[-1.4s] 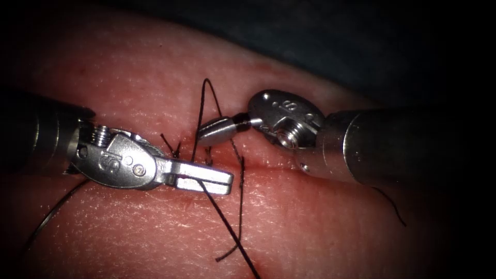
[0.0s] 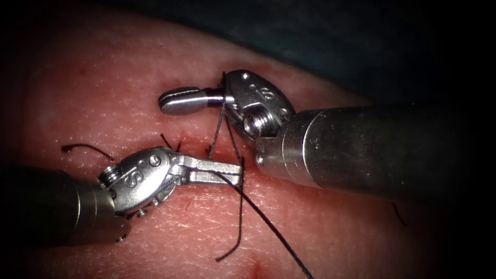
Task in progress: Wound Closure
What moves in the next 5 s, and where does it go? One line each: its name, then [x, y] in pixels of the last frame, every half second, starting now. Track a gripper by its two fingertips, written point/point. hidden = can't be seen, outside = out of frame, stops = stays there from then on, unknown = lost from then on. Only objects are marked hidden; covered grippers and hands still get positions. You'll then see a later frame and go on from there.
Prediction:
black suture thread: [241, 181] [244, 180] [246, 179] [256, 174] [262, 174] [267, 175] [273, 175] [274, 182] [274, 189] [268, 193] [260, 201]
left gripper: [241, 169]/[239, 181] [233, 153]/[232, 164] [227, 144]/[226, 155] [234, 134]/[233, 144] [239, 126]/[237, 137] [243, 124]/[242, 135] [247, 122]/[246, 133] [247, 128]/[246, 139] [247, 134]/[246, 145] [239, 140]/[237, 151] [234, 155]/[232, 166]
right gripper: [160, 99]/[162, 108] [178, 100]/[181, 110] [206, 102]/[208, 112] [223, 113]/[226, 122] [235, 124]/[238, 133] [236, 144]/[240, 152] [237, 164]/[242, 172] [240, 185]/[255, 196] [243, 205]/[268, 219] [220, 201]/[261, 222] [216, 210]/[259, 232]

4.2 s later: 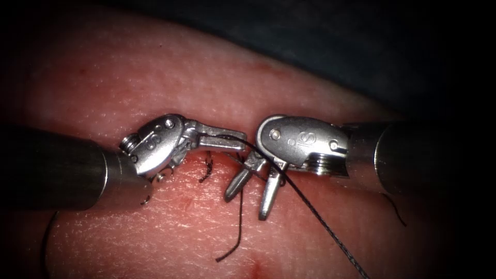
black suture thread: [271, 191] [265, 195] [257, 204] [250, 209] [246, 212] [241, 215] [238, 214] [235, 204] [232, 195] [228, 186] [233, 181]
left gripper: [246, 136]/[244, 147] [234, 143]/[232, 154] [235, 163]/[232, 174] [232, 175]/[229, 186] [230, 184]/[227, 195] [225, 185]/[223, 197] [224, 188]/[221, 199] [220, 196]/[217, 206] [218, 203]/[215, 214] [223, 224]/[220, 236] [215, 256]/[212, 267]
right gripper: [226, 200]/[262, 219] [216, 202]/[260, 225] [216, 215]/[259, 237] [215, 226]/[255, 248] [212, 229]/[250, 251] [216, 240]/[231, 250] [223, 238]/[228, 242] [228, 218]/[233, 223] [238, 196]/[244, 200] [233, 159]/[238, 164] [235, 145]/[240, 151]

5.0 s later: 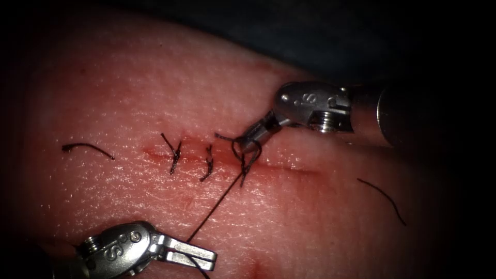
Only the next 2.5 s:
right gripper: [235, 145]/[240, 151] [239, 124]/[244, 131] [240, 114]/[244, 121] [238, 116]/[241, 124] [236, 113]/[239, 121] [234, 112]/[237, 120]

